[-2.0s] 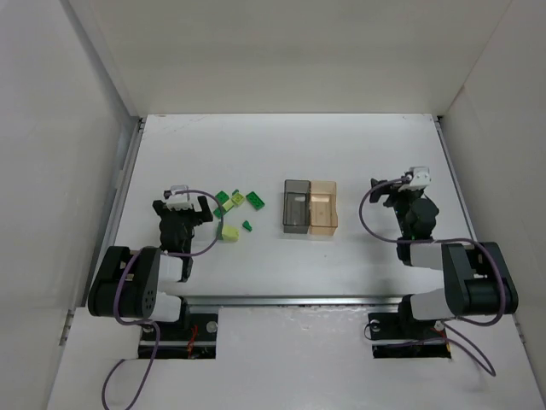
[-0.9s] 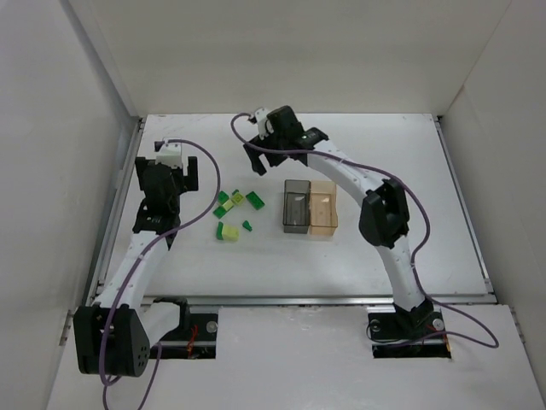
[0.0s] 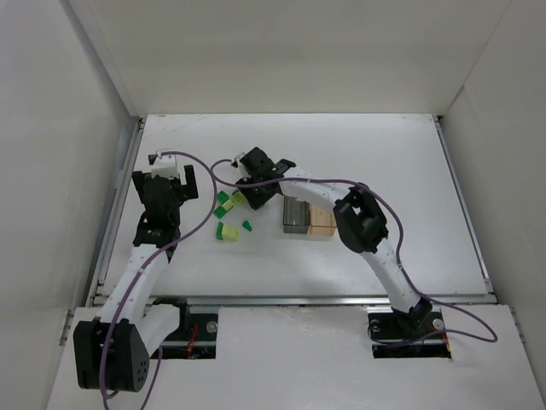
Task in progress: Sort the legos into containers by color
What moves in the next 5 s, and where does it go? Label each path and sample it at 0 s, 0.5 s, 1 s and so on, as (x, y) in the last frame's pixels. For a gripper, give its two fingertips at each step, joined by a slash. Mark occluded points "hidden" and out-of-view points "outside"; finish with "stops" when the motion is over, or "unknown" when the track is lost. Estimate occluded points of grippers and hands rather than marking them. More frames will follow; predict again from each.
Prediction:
dark green rectangular lego plate: hidden (256, 197) hidden (296, 211) (298, 218) stops
small dark green sloped lego: (247, 225) (247, 225) (247, 225) (247, 225) (247, 225) (247, 225) hidden hidden hidden (290, 209) (291, 206)
robot's left gripper: (152, 181)/(186, 177) (162, 180)/(194, 181) (199, 187)/(222, 203) (227, 197)/(237, 219) (206, 194)/(223, 212) (175, 198)/(201, 206) (174, 201)/(200, 207) (181, 199)/(207, 209) (216, 180)/(234, 200) (229, 182)/(243, 203) (233, 187)/(243, 204)
robot's right gripper: (252, 207)/(261, 200) (253, 197)/(260, 193) (280, 181)/(289, 178) (288, 207)/(303, 204) (271, 198)/(290, 189) (250, 226)/(258, 218) (246, 230)/(252, 224) (251, 212)/(251, 212) (291, 187)/(291, 187) (286, 202)/(309, 196) (296, 190)/(320, 185)

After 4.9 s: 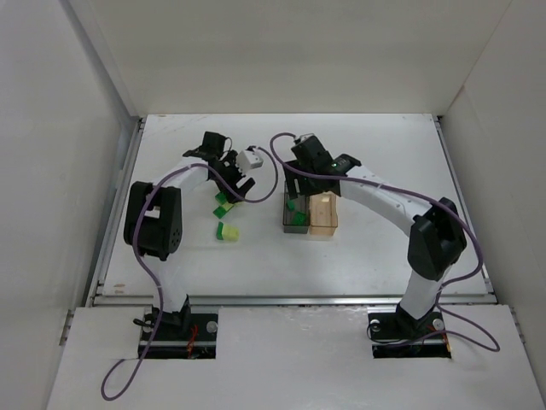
lime square studded lego: (238, 199) hidden hidden hidden (324, 212) (321, 222) stops
lime lego brick: (228, 206) (228, 206) (228, 206) hidden hidden (228, 206) (228, 206) (228, 206) (230, 204) (258, 141) (279, 116)
long dark green lego: (221, 211) (221, 211) (221, 211) hidden hidden (221, 211) (221, 211) (221, 211) (224, 209) (255, 150) (278, 126)
robot's left gripper: (234, 181)/(244, 199) (235, 195)/(240, 203) (249, 186)/(253, 192) (328, 189)/(328, 197) (324, 192)/(326, 215) (285, 155)/(297, 182) (212, 168)/(232, 185) (216, 195)/(229, 205) (224, 196)/(230, 200) (249, 134)/(255, 137) (268, 113)/(275, 114)
robot's right gripper: (293, 193)/(317, 187) (299, 187)/(324, 182) (314, 175)/(339, 174) (356, 166)/(381, 174) (367, 165)/(392, 174) (341, 169)/(368, 171) (313, 173)/(339, 172) (299, 183)/(324, 180) (299, 181)/(325, 179) (287, 163)/(311, 156) (274, 144)/(293, 140)

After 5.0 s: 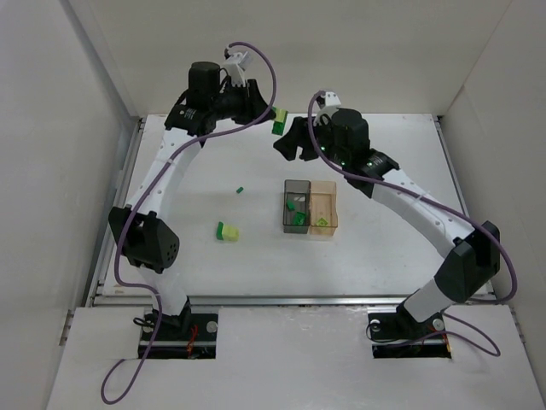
dark green square lego: hidden hidden hidden (275, 135) hidden hidden hidden hidden hidden (319, 202) (319, 202)
lime lego brick: (280, 115) (285, 120) (285, 124) (255, 164) hidden hidden hidden (212, 138) (212, 138) (212, 138) hidden
long dark green lego: (279, 126) (284, 129) (285, 132) (308, 125) (304, 176) (294, 205) (293, 207) (293, 205) (288, 203) stops
robot's left gripper: (268, 113)/(275, 114) (274, 118)/(281, 119) (273, 123)/(280, 123) (271, 138)/(278, 139) (249, 144)/(257, 145) (243, 148)/(251, 148) (270, 160)/(278, 164) (315, 197)/(320, 202) (313, 191)/(329, 209) (315, 182)/(323, 190) (258, 173)/(267, 176)
robot's right gripper: (274, 144)/(293, 140) (273, 142)/(286, 141) (281, 141)/(284, 141) (303, 137)/(306, 137) (302, 183)/(305, 182) (295, 206)/(312, 202) (330, 167)/(355, 167) (351, 172)/(378, 175) (355, 177)/(382, 180) (347, 180)/(366, 182) (308, 188)/(321, 187)

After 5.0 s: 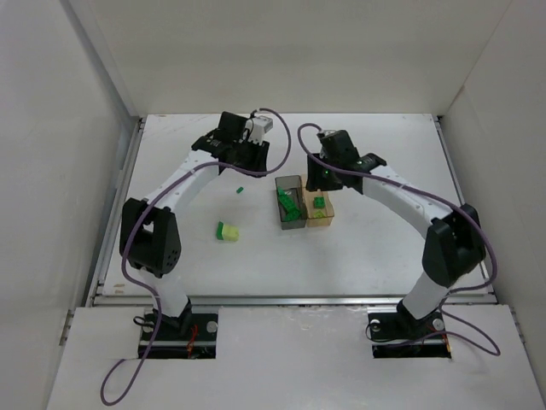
robot's left gripper: (260, 170)/(267, 173) (262, 179)/(275, 182) (265, 183)/(276, 186) stops
robot's right gripper: (308, 187)/(322, 186) (308, 199)/(321, 198) (315, 198)/(316, 198) (311, 199)/(313, 198) (309, 200)/(314, 199) (311, 200)/(316, 199) (312, 201)/(317, 200) (313, 201)/(316, 201) (316, 198)/(316, 198) (309, 197)/(322, 195) (313, 201)/(322, 199)

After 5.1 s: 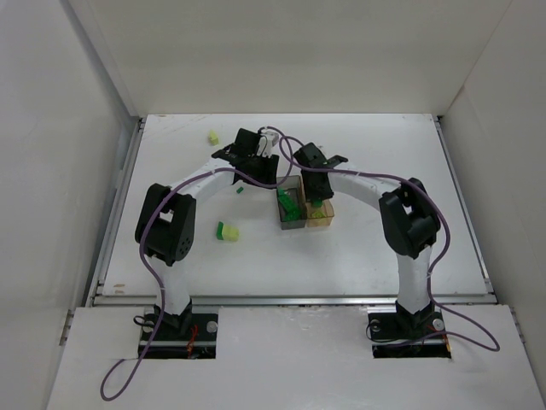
dark green square lego: (317, 202) (312, 203) (311, 201) (314, 193) (298, 185) (282, 200) stops
lime lego brick: (212, 138) (212, 138) (212, 138) (212, 138) (212, 138) hidden hidden hidden hidden (268, 131) (301, 175)
robot's left gripper: (265, 183)/(276, 186) (265, 183)/(276, 186) (265, 183)/(276, 186) (264, 183)/(275, 186) (255, 165)/(267, 168) (210, 136)/(235, 135) (206, 146)/(231, 146) (209, 139)/(226, 140) (215, 140)/(221, 140) (245, 135)/(250, 137) (312, 186)/(314, 191)
robot's right gripper: (311, 201)/(320, 199) (305, 200)/(319, 198) (307, 201)/(316, 199) (310, 191)/(319, 189) (291, 183)/(299, 181) (274, 192)/(296, 181) (281, 157)/(304, 148) (281, 160)/(304, 150) (282, 158)/(306, 148) (322, 150)/(349, 151) (351, 157)/(380, 164)

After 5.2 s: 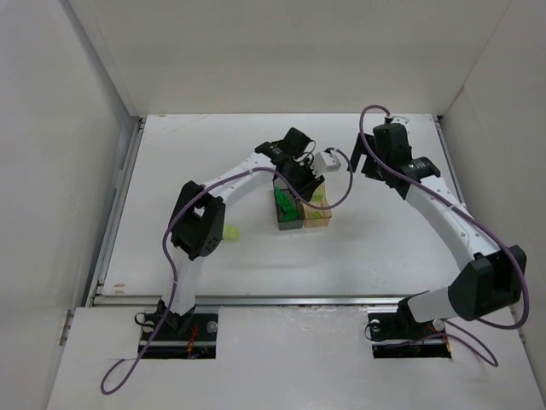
tiny dark green lego: hidden (240, 190) (240, 190) hidden (251, 179) (274, 189) hidden hidden hidden hidden hidden
robot's left gripper: (308, 195)/(310, 199) (306, 186)/(316, 205) (250, 147)/(265, 158) (237, 185)/(248, 193) (244, 186)/(246, 187) (286, 180)/(288, 181) (284, 185)/(297, 198) (240, 172)/(249, 192) (186, 202)/(193, 220) (162, 205)/(175, 216) (167, 208)/(179, 218)
robot's right gripper: (353, 163)/(382, 171) (355, 165)/(385, 173) (326, 178)/(355, 178) (319, 176)/(348, 176) (319, 174)/(348, 173) (319, 175)/(348, 174) (322, 176)/(350, 175) (308, 174)/(335, 164) (254, 201)/(272, 179) (230, 249)/(240, 225) (232, 242)/(238, 230)

